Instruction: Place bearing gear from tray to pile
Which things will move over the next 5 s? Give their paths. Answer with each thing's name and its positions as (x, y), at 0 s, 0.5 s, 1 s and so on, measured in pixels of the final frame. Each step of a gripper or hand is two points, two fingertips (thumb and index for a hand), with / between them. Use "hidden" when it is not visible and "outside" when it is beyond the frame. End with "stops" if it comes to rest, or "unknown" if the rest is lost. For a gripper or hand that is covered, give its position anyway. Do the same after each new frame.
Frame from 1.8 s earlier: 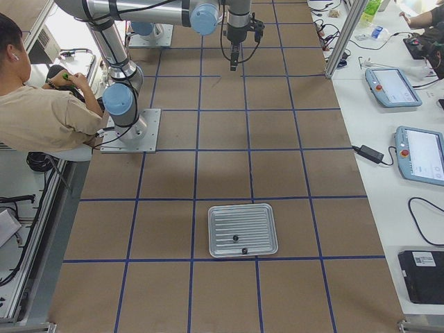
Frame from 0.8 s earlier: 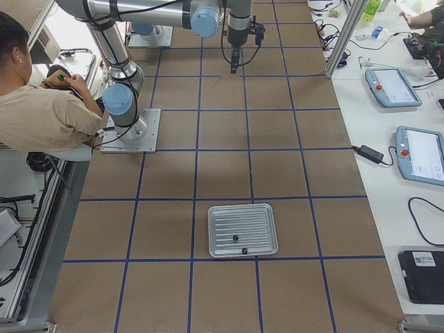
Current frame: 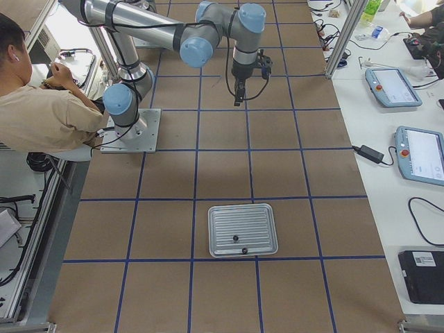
hand on the left: (47, 84)/(53, 80) (47, 84)/(52, 81) (46, 85)/(51, 81) (46, 85)/(51, 82) (46, 85)/(52, 82) (46, 85)/(52, 81) (53, 83)/(59, 80) (63, 80)/(69, 78) stops
hand on the right: (53, 68)/(53, 63) (51, 68)/(54, 63) (50, 69)/(54, 63) (49, 67)/(54, 61) (50, 67)/(54, 60) (51, 68)/(56, 60) (51, 60)/(54, 54) (48, 47)/(46, 43) (40, 41)/(37, 34) (38, 39)/(34, 31) (37, 39)/(33, 30)
robot's right gripper: (237, 89)/(237, 105) (234, 127)/(238, 145) (233, 164)/(241, 184) (229, 195)/(236, 214) (232, 217)/(238, 235) (236, 221)/(242, 239) (238, 226)/(244, 243) (237, 228)/(242, 243) (237, 229)/(241, 242) (237, 232)/(240, 240) (235, 233)/(237, 238)

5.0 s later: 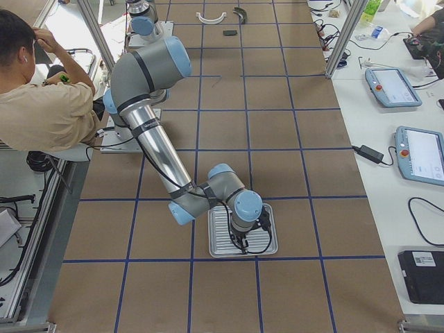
small black bearing gear: (235, 237) (241, 211) (247, 177) (253, 137) (259, 98) (251, 86) (241, 78) (232, 71) hidden hidden hidden
hand on the left: (61, 79)/(67, 77) (61, 79)/(67, 77) (59, 77)/(65, 75) (56, 75)/(62, 72) (53, 72)/(58, 68) outside outside outside outside outside outside
hand on the right: (37, 39)/(33, 30) (37, 40)/(33, 30) (39, 44)/(37, 36) (42, 50)/(44, 44) (45, 55)/(50, 52) outside outside outside outside (72, 49)/(75, 47) (73, 50)/(76, 48)
robot's left gripper: outside outside outside outside outside outside outside outside (231, 2)/(231, 9) (232, 38)/(233, 46) (231, 59)/(232, 68)
robot's right gripper: (236, 234)/(237, 239) (240, 207)/(242, 212) (259, 159)/(261, 163) (265, 116)/(267, 119) (256, 80)/(257, 83) (242, 69)/(244, 71) (233, 68)/(234, 70) (234, 64)/(239, 72) (245, 76)/(252, 87) (250, 106)/(260, 118) (246, 142)/(261, 153)

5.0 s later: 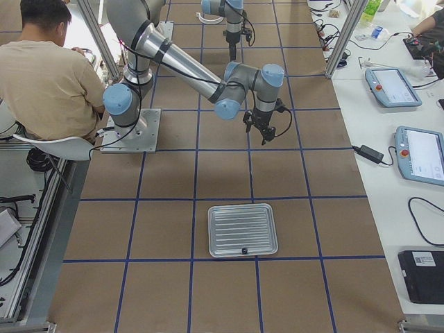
small black bearing gear: (244, 250) (244, 250) (244, 250) (244, 250) (244, 250) (244, 250) (243, 250) (242, 250) (243, 248) (245, 244) (253, 221)
robot's left gripper: (230, 59)/(232, 68) (234, 63)/(236, 72) (232, 65)/(233, 74) (232, 66)/(232, 75) (232, 70)/(232, 73) (237, 60)/(237, 63) (236, 39)/(236, 42) (227, 24)/(227, 27) (222, 24)/(222, 26) (223, 24)/(222, 28) (229, 14)/(226, 22)
robot's right gripper: (246, 140)/(262, 151) (232, 177)/(251, 188) (231, 208)/(250, 218) (233, 224)/(253, 232) (239, 238)/(258, 244) (238, 243)/(254, 248) (235, 245)/(252, 251) (236, 248)/(247, 252) (238, 250)/(245, 252) (241, 246)/(247, 248) (254, 222)/(261, 224)

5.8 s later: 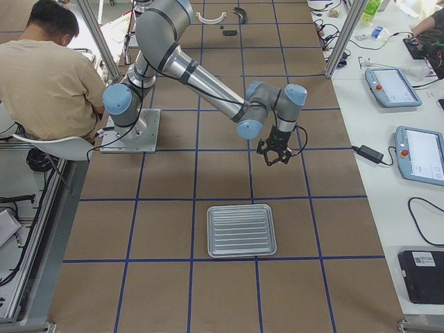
small black bearing gear: (269, 164) (260, 130) (251, 97) (240, 80) (234, 70) (234, 71) (234, 72) (235, 72) (235, 73) hidden hidden
hand on the right: outside outside outside outside (64, 43)/(64, 37) (67, 46)/(68, 41) (69, 48)/(73, 46) outside outside outside outside
robot's left gripper: outside outside outside outside outside outside outside (236, 6)/(237, 15) (236, 41)/(238, 51) (232, 59)/(233, 70) (231, 65)/(231, 75)
robot's right gripper: (266, 165)/(271, 168) (262, 128)/(267, 130) (249, 96)/(252, 99) (235, 77)/(238, 80) (231, 67)/(233, 71) (231, 68)/(233, 71) (232, 62)/(237, 72) (244, 60)/(248, 73) (239, 61)/(240, 75) (234, 55)/(234, 70) (233, 47)/(232, 62)

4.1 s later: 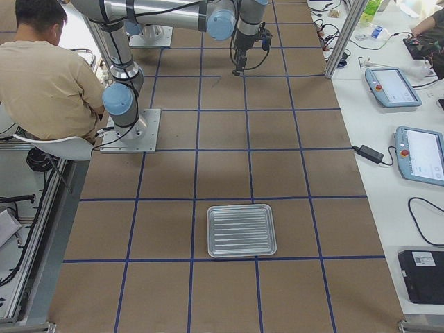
robot's left gripper: (235, 49)/(237, 59) (231, 62)/(232, 72) (231, 67)/(232, 74) (234, 71)/(234, 74) (239, 62)/(239, 64) (239, 42)/(240, 44) (234, 24)/(233, 26) (227, 19)/(226, 21) (226, 22)/(225, 24) stops
robot's right gripper: (236, 60)/(237, 75) (233, 52)/(234, 67) (233, 47)/(232, 61) (235, 50)/(234, 64) stops

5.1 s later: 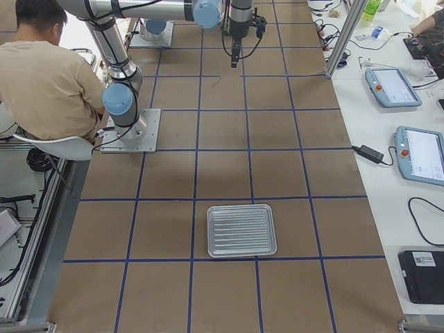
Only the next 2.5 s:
robot's left gripper: (227, 24)/(227, 27) (233, 13)/(232, 19) outside/(234, 1) outside outside outside

